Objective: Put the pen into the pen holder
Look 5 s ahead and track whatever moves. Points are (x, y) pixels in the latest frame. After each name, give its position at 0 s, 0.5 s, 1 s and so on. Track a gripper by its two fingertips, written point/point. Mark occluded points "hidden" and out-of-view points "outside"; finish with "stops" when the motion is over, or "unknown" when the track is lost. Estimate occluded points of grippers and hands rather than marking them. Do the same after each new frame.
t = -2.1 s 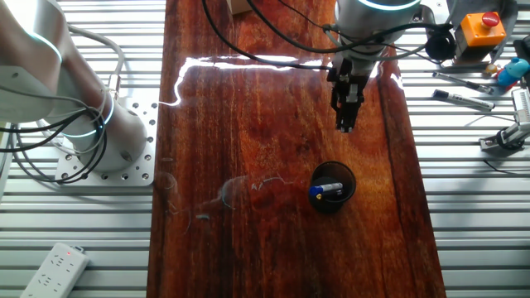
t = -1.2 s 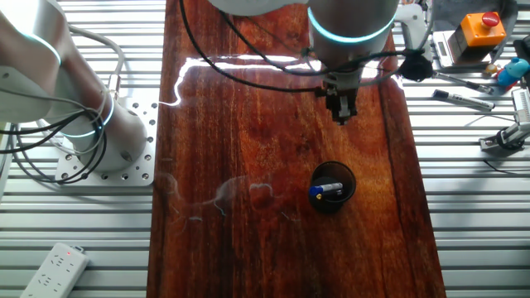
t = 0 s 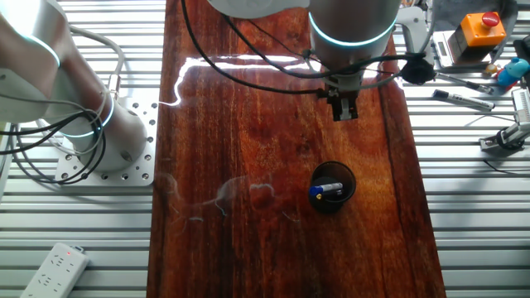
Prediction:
gripper: (339, 107)/(339, 107) (345, 106)/(345, 106) (355, 104)/(355, 104) (370, 99)/(370, 99) (385, 94)/(385, 94) (391, 87)/(391, 87) (385, 79)/(385, 79) (378, 80)/(378, 80) stops

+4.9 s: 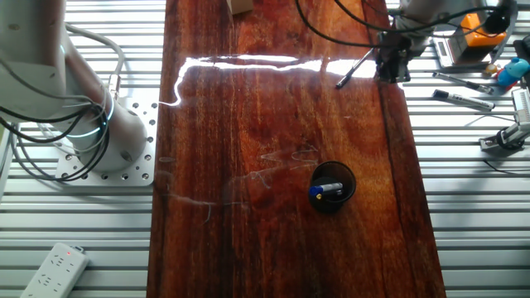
gripper: (378, 80)/(378, 80) (377, 80)/(377, 80) (377, 80)/(377, 80) (377, 78)/(377, 78) (367, 67)/(371, 74) (358, 60)/(363, 71) (353, 60)/(357, 69) (351, 59)/(357, 72) (352, 61)/(358, 73) stops

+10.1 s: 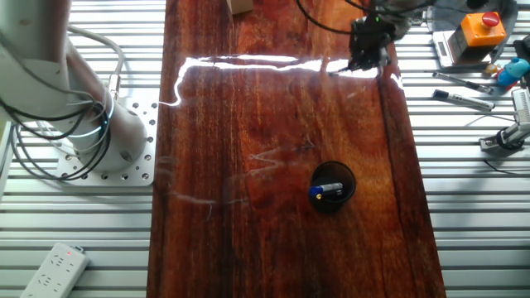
black pen: (354, 68) (339, 88) (316, 105) (292, 116) (286, 119) (291, 120) (301, 120) stops
gripper: (352, 69)/(353, 72) (337, 92)/(339, 95) (309, 108)/(311, 111) (290, 116)/(292, 119) (284, 120)/(286, 123) (286, 120)/(287, 123) (302, 121)/(304, 124) stops

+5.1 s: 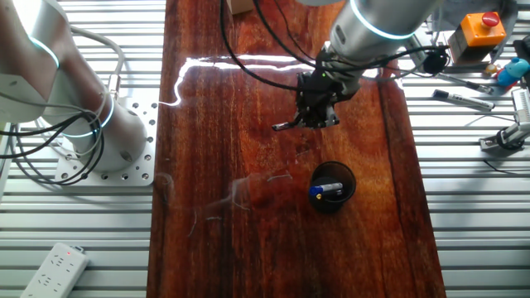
black pen: (297, 123) (298, 124) (298, 131) (294, 150) (298, 174) (314, 185) (327, 189) stops
gripper: (300, 121)/(301, 125) (300, 122)/(302, 125) (298, 131)/(299, 134) (286, 154)/(288, 158) (302, 175)/(304, 178) (318, 185)/(320, 188) (327, 190)/(330, 193) (325, 190)/(329, 195) (330, 173)/(346, 195) (356, 162)/(363, 174) (375, 139)/(375, 139)

